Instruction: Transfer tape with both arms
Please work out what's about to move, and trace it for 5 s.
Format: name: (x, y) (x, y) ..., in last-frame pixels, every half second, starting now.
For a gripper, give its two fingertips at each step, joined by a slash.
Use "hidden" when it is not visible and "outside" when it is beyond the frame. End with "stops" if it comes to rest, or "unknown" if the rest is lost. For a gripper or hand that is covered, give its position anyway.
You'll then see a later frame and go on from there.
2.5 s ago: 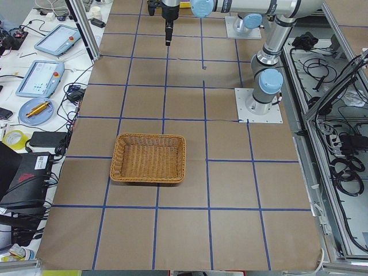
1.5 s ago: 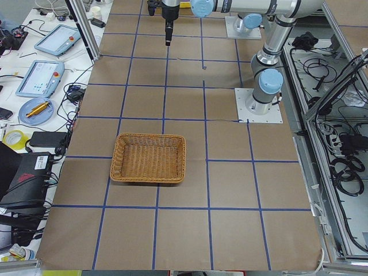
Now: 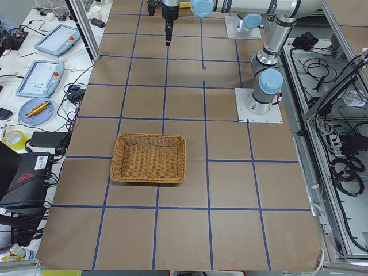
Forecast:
robot's right gripper: outside outside outside outside outside (171, 2)/outside (173, 5)/(176, 1) (173, 0)/outside outside (158, 10)/(159, 9) (152, 39)/(154, 38)

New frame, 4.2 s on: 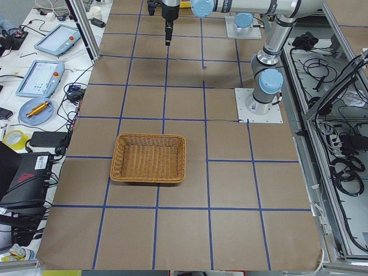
yellow tape roll: hidden hidden (157, 40) (157, 48) (156, 55) stops
robot's left gripper: (168, 46)/(168, 35) (168, 46)/(168, 35) (168, 46)/(168, 35) (168, 46)/(168, 35) (168, 46)/(168, 35) (168, 46)/(168, 35) (167, 47)/(168, 35) (167, 47)/(168, 35) (168, 46)/(168, 35) (167, 46)/(168, 35) (159, 49)/(158, 37)
robot's right gripper: outside (154, 26)/(156, 25) (151, 47)/(153, 46) (151, 57)/(153, 56) (152, 60)/(154, 59) (150, 51)/(158, 47) (154, 23)/(160, 17) outside outside outside outside

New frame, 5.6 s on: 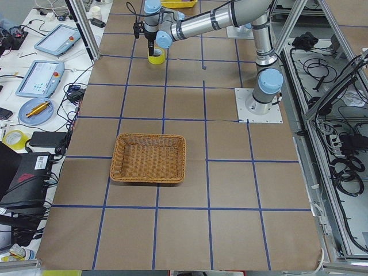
yellow tape roll: (156, 56) (156, 56) (152, 59) (148, 62) (144, 66) (147, 101) (151, 141) (151, 155) stops
robot's left gripper: (151, 56)/(150, 44) (153, 65)/(153, 55) (156, 64)/(156, 58) (153, 64)/(153, 62) (144, 71)/(144, 68) (142, 109)/(143, 105) (148, 150)/(149, 147) (148, 164)/(149, 161) (144, 156)/(148, 144) (147, 95)/(150, 82) (162, 49)/(163, 37)

